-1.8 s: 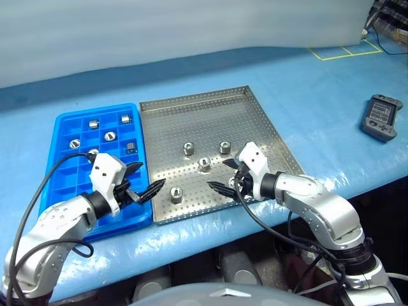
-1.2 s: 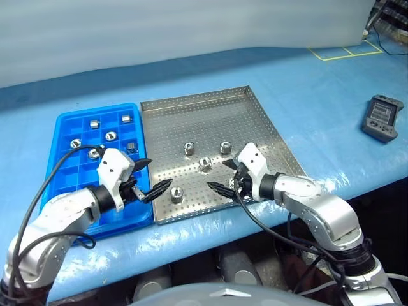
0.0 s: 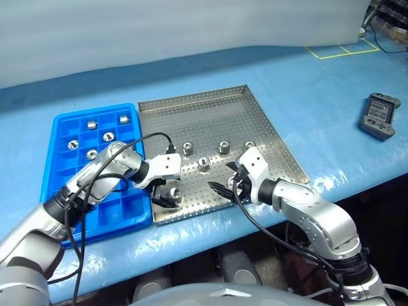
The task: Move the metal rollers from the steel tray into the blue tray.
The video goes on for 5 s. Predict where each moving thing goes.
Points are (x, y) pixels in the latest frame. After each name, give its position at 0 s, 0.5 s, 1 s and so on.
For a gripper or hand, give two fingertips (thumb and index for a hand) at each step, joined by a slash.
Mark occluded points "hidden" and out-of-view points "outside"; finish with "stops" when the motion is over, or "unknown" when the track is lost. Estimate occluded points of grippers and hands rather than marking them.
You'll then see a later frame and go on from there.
metal roller: (175, 194) (175, 196) (167, 140) hidden hidden hidden (70, 177) (63, 183) (65, 181) (68, 178) hidden
metal roller: (187, 149) (187, 149) (188, 148) (195, 148) (198, 148) (196, 148) (188, 148) (181, 150) (161, 138) (117, 135) (92, 158)
metal roller: (224, 147) (223, 147) (224, 147) (231, 148) (233, 149) (232, 148) (224, 147) (218, 146) (219, 146) (225, 147) (232, 148)
metal roller: (249, 147) (248, 147) (250, 147) (256, 149) (258, 150) (257, 150) (249, 147) (243, 145) (244, 145) (250, 147) (257, 149)
left gripper: (167, 183)/(178, 205) (173, 189)/(180, 207) (164, 134)/(179, 140) (98, 149)/(110, 152) (72, 155)/(89, 157) (88, 135)/(121, 136) (165, 127)/(193, 134) (174, 144)/(192, 149) (154, 137)/(169, 140) (110, 133)/(127, 134) (87, 165)/(104, 164)
right gripper: (208, 182)/(226, 164) (207, 181)/(225, 163) (194, 179)/(212, 159) (175, 190)/(190, 164) (169, 196)/(182, 167) (176, 194)/(190, 167) (188, 186)/(205, 163) (189, 185)/(207, 163) (185, 185)/(202, 162) (176, 190)/(190, 164) (169, 197)/(183, 168)

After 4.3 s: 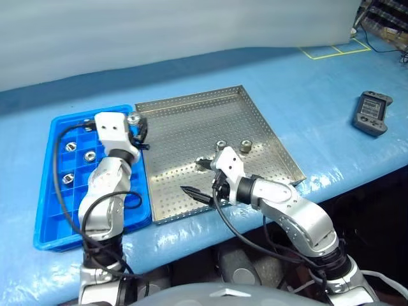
metal roller: (68, 178) hidden (82, 170) (78, 172) (70, 179) (60, 186) (54, 191) stops
metal roller: (134, 119) (92, 158) hidden hidden (91, 197) (83, 204) (78, 208) stops
metal roller: (201, 164) hidden hidden hidden (204, 163) (196, 160) (192, 151) (186, 146) (184, 143) (182, 143) (166, 127)
metal roller: (221, 147) (231, 148) (233, 149) (231, 148) (226, 147) hidden hidden (210, 145) stops
metal roller: (245, 146) (256, 149) (258, 150) (256, 149) (251, 147) hidden hidden (235, 143) stops
left gripper: (126, 118)/(144, 119) (85, 157)/(103, 156) (90, 177)/(106, 177) (123, 149)/(151, 151) (165, 138)/(195, 145) (176, 152)/(201, 162) (182, 157)/(206, 170) (179, 149)/(205, 160) (176, 136)/(201, 143) (175, 136)/(194, 140) (159, 125)/(175, 129)
right gripper: (180, 186)/(195, 161) (170, 195)/(184, 167) (168, 200)/(181, 170) (184, 188)/(200, 164) (197, 181)/(216, 161) (201, 180)/(219, 160) (201, 179)/(220, 159) (199, 180)/(219, 160) (197, 179)/(217, 160) (197, 179)/(217, 160) (194, 181)/(213, 161)
human hand: outside outside outside outside (380, 264)/(377, 256) (262, 204)/(260, 191) (203, 161)/(199, 147) (255, 160)/(251, 151) (337, 203)/(333, 198) (389, 249)/(384, 245) (396, 266)/(391, 261)

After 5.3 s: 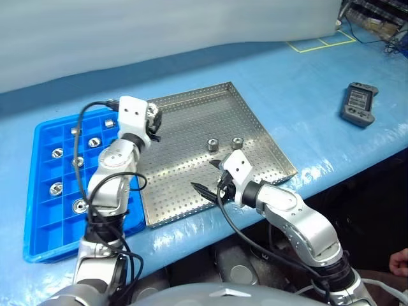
metal roller: (56, 189) (87, 167) (97, 161) (94, 163) (89, 166) (75, 175) (54, 191) (43, 200) stops
metal roller: (80, 206) (106, 186) (112, 181) (110, 182) (106, 184) hidden (75, 208) (66, 216) stops
metal roller: (151, 111) (83, 173) (68, 202) (76, 190) hidden hidden (52, 235) (44, 245) stops
metal roller: (213, 145) (238, 149) (246, 151) (244, 151) (239, 149) (228, 147) (210, 144) (202, 138) (184, 134) (156, 140) hidden
metal roller: (237, 143) (264, 152) (272, 155) (270, 154) (265, 152) (253, 148) (234, 143) (225, 141) stops
left gripper: (144, 110)/(160, 113) (75, 172)/(93, 173) (61, 200)/(80, 199) (69, 185)/(90, 184) (82, 163)/(117, 163) (146, 131)/(179, 136) (184, 130)/(210, 139) (190, 136)/(213, 145) (187, 138)/(211, 147) (181, 136)/(206, 145) (168, 129)/(194, 136)
right gripper: (191, 182)/(209, 161) (170, 192)/(184, 166) (162, 199)/(173, 171) (165, 198)/(177, 170) (173, 192)/(188, 168) (189, 181)/(207, 161) (202, 177)/(222, 159) (202, 176)/(223, 158) (199, 177)/(221, 159) stops
human hand: (395, 272)/(390, 266) outside outside outside outside (383, 276)/(377, 269) (301, 197)/(291, 192) (209, 137)/(197, 128) (186, 137)/(177, 128) (209, 169)/(200, 160) (337, 233)/(323, 227)

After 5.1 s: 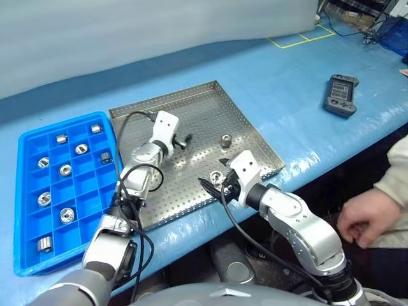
metal roller: (44, 199) (48, 196) (50, 194) (54, 191) (64, 183) (73, 176) (72, 177) (66, 181) (64, 184) (67, 181) (79, 173)
metal roller: (67, 215) (70, 213) (72, 211) (73, 210) hidden hidden hidden (86, 199) (84, 201) (86, 199) (96, 191)
metal roller: (45, 244) (47, 240) (49, 238) (52, 234) (61, 225) (68, 217) (67, 218) (62, 223) (60, 226) (61, 225) hidden
metal roller: hidden hidden (160, 140) (141, 131) (107, 143) (107, 167) (112, 169) (106, 172) (103, 173) (105, 172) (116, 167)
metal roller: (226, 141) (229, 141) (231, 142) (234, 142) (243, 145) (251, 147) (251, 147) hidden (241, 146) (233, 148) (198, 154)
metal roller: (216, 177) (219, 178) (221, 178) (221, 178) hidden hidden hidden (231, 180) (229, 180) (232, 180) (241, 183)
left gripper: (166, 128)/(191, 135) (154, 129)/(177, 133) (154, 137)/(171, 140) (133, 128)/(150, 129) (99, 141)/(116, 139) (94, 161)/(117, 161) (112, 151)/(142, 154) (155, 146)/(183, 156) (180, 156)/(203, 173) (176, 160)/(199, 176) (141, 163)/(171, 172)
right gripper: (198, 178)/(219, 159) (195, 179)/(216, 160) (193, 178)/(214, 159) (190, 181)/(210, 161) (185, 183)/(203, 161) (183, 183)/(200, 161) (197, 168)/(218, 153) (221, 146)/(246, 140) (229, 146)/(249, 141) (225, 148)/(241, 143) (191, 157)/(205, 149)

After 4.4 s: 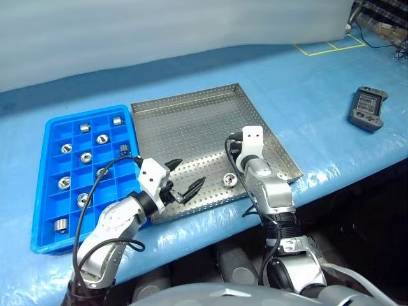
metal roller: (64, 183) (76, 175) (89, 167) (98, 161) hidden (76, 175) (63, 184) (66, 182) (76, 175) (89, 167) (96, 163)
metal roller: (84, 200) (94, 193) (105, 186) (113, 180) hidden (94, 193) (83, 201) (82, 202) hidden (106, 185) (111, 181)
metal roller: (61, 225) hidden hidden hidden (80, 206) (70, 215) (60, 226) (62, 224) (70, 216) hidden hidden
metal roller: (103, 173) (114, 168) (124, 162) (132, 159) (128, 162) hidden (105, 175) (107, 173) (116, 169) (127, 163) (133, 161)
metal roller: (240, 147) (205, 153) (169, 159) (141, 166) (144, 173) (142, 177) hidden hidden hidden (146, 176) (152, 174)
metal roller: (230, 180) (239, 183) (247, 186) (253, 188) (247, 187) (238, 183) (230, 180) (219, 174) (196, 155) (167, 154) (155, 172)
left gripper: (182, 159)/(205, 177) (148, 163)/(176, 173) (114, 166)/(147, 169) (91, 165)/(129, 163) (115, 151)/(150, 155) (142, 140)/(172, 151) (160, 144)/(187, 159) (154, 152)/(182, 165) (125, 154)/(158, 161) (94, 162)/(131, 162) (90, 159)/(128, 159)
right gripper: (232, 146)/(249, 142) (198, 155)/(212, 148) (163, 164)/(176, 153) (142, 169)/(155, 155) (174, 155)/(191, 144) (205, 158)/(224, 149) (218, 176)/(234, 165) (211, 179)/(225, 166) (188, 160)/(203, 147) (160, 158)/(175, 144) (157, 167)/(172, 149)

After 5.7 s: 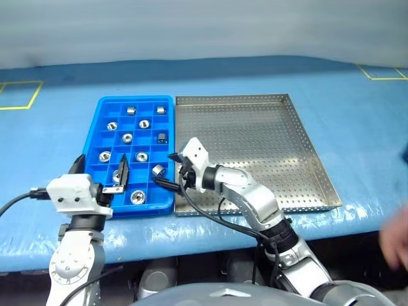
metal roller: (105, 157) hidden (86, 168) (86, 168) (86, 168) (85, 168) (84, 169) (93, 163) (103, 158) (108, 155) (110, 155)
metal roller: hidden (78, 207) (78, 207) (78, 207) (78, 207) (77, 208) (76, 208) (85, 202) (93, 195) (98, 191) (99, 191)
metal roller: (142, 157) (126, 163) (122, 162) (159, 153) (206, 142) (206, 143) (208, 143) (183, 144) (158, 144) (148, 144) (147, 143)
metal roller: (159, 171) (145, 176) (143, 177) (143, 177) (143, 177) (142, 177) (142, 177) (149, 174) (156, 171) (161, 170) (162, 170)
metal roller: (138, 198) (128, 201) (126, 204) hidden hidden hidden hidden hidden (140, 196) stops
left gripper: (84, 154)/(124, 154) (112, 148)/(147, 153) (117, 148)/(150, 154) (118, 150)/(152, 155) (120, 151)/(154, 157) (125, 152)/(158, 158) (130, 153)/(162, 159) (105, 165)/(140, 165) (80, 177)/(118, 171) (70, 182)/(111, 173) (71, 181)/(112, 172)
right gripper: (152, 178)/(168, 156) (179, 166)/(199, 150) (183, 165)/(203, 150) (182, 165)/(202, 150) (182, 164)/(202, 149) (190, 154)/(209, 142) (200, 147)/(215, 140) (176, 149)/(190, 139) (152, 151)/(165, 139) (142, 151)/(155, 137) (141, 150)/(154, 136)
human hand: (405, 266)/(392, 265) (166, 139)/(160, 133) (123, 162)/(115, 153) (224, 196)/(216, 189) (353, 235)/(344, 232) outside outside outside outside outside outside

